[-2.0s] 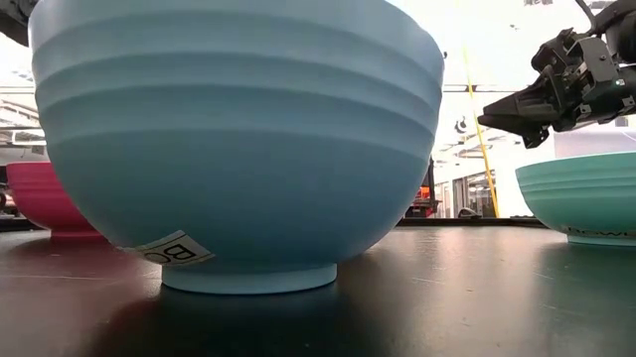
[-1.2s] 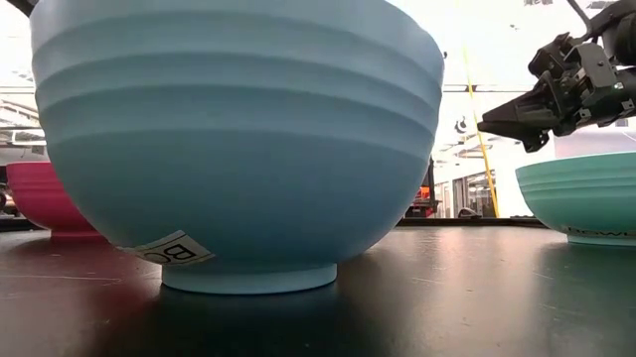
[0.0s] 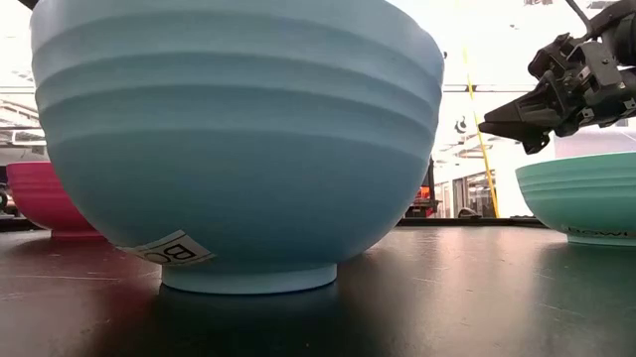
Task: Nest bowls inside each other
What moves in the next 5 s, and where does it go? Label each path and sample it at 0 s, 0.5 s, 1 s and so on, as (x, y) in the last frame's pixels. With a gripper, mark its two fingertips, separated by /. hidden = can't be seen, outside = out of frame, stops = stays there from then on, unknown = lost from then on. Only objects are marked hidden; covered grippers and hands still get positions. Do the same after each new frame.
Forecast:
left gripper: (214, 162)/(209, 154) (219, 169)/(214, 161) (222, 175)/(217, 168) (224, 179)/(219, 174) (224, 182)/(219, 177) (224, 178)/(219, 173) (224, 161)/(219, 156) (226, 143)/(221, 138) (235, 132)/(230, 127) (242, 129)/(237, 124) (248, 129)/(243, 124)

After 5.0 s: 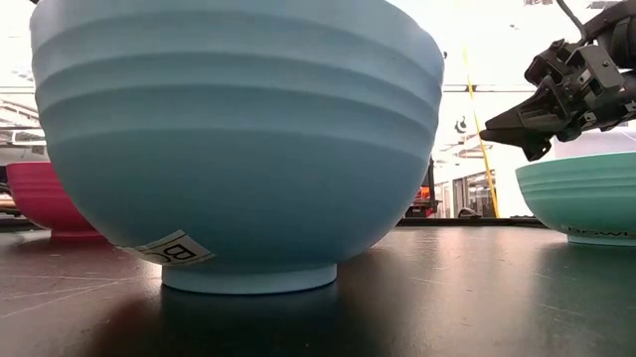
left gripper: (248, 129)/(243, 124) (258, 129)/(253, 124) (263, 129)/(258, 124) (269, 132)/(264, 127) (274, 134)/(269, 130) (280, 138)/(275, 133) (289, 142)/(284, 137) (291, 145)/(286, 140) stops

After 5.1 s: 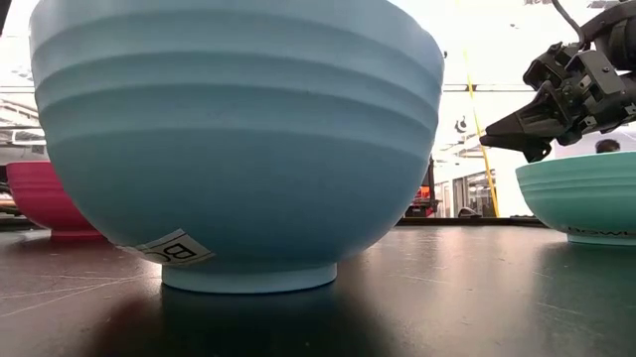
right gripper: (479, 141)/(485, 130) (479, 141)/(485, 130) (479, 141)/(485, 130) (479, 141)/(485, 130) (479, 142)/(485, 131) (480, 146)/(486, 136) (480, 149)/(486, 139) stops
left gripper: (293, 149)/(288, 144) (293, 149)/(288, 144) (293, 149)/(288, 144) (293, 149)/(288, 144) (294, 150)/(289, 146) (298, 157)/(293, 152) (299, 161)/(294, 156) (301, 166)/(296, 161) (305, 171)/(300, 166) stops

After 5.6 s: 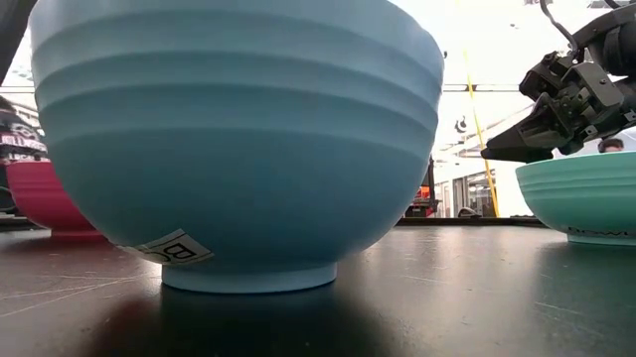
right gripper: (481, 154)/(487, 144) (481, 154)/(486, 144) (480, 155)/(486, 145) (478, 148)/(484, 138) (475, 140)/(482, 130) (474, 135)/(481, 125) (473, 132)/(480, 123) (471, 120)/(477, 111) (470, 119)/(477, 109) (479, 95)/(486, 87) (492, 114)/(498, 110)
left gripper: (308, 169)/(298, 162) (283, 151)/(274, 143) (258, 133)/(250, 125) (222, 126)/(215, 118) (189, 124)/(183, 116) (164, 126)/(158, 118) (142, 127)/(136, 119) (146, 130)/(140, 122) (147, 134)/(141, 126) stops

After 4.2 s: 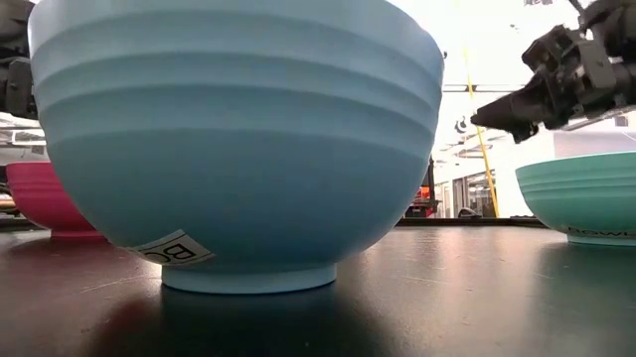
mint green bowl: (600, 196) (600, 196) (600, 196) (600, 196) (600, 196) (600, 196) (600, 196) (587, 196) (571, 196) (558, 196) (515, 144)
right gripper: (470, 120)/(477, 111) (484, 103)/(491, 96) (514, 122)/(509, 109) (543, 139)/(530, 122) (544, 156)/(539, 151) (556, 174)/(550, 169) (566, 186)/(560, 183) (563, 190)/(557, 187) (557, 192)/(551, 189) (549, 192)/(543, 188) (516, 134)/(511, 130)
left gripper: (144, 134)/(138, 126) (142, 134)/(136, 126) (141, 134)/(135, 126) (139, 134)/(133, 126) (137, 134)/(131, 126) (137, 134)/(131, 126) (135, 134)/(129, 126) (134, 134)/(128, 126) (134, 134)/(128, 126) (126, 134)/(120, 126) (122, 134)/(116, 126)

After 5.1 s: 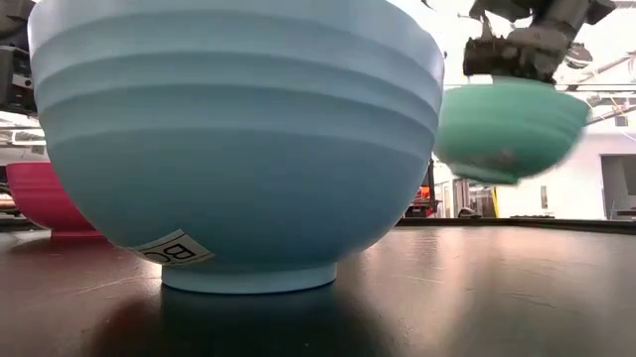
mint green bowl: (505, 131) (458, 84) (430, 90) hidden hidden hidden hidden hidden hidden hidden hidden
right gripper: (509, 120)/(504, 116) (461, 78)/(456, 75) (429, 89)/(424, 86) (397, 105)/(392, 102) (372, 119)/(367, 117) (354, 132)/(349, 129) (338, 144)/(333, 141) (332, 155)/(327, 152) (326, 167)/(321, 164) (324, 174)/(318, 170) (326, 171)/(315, 168)

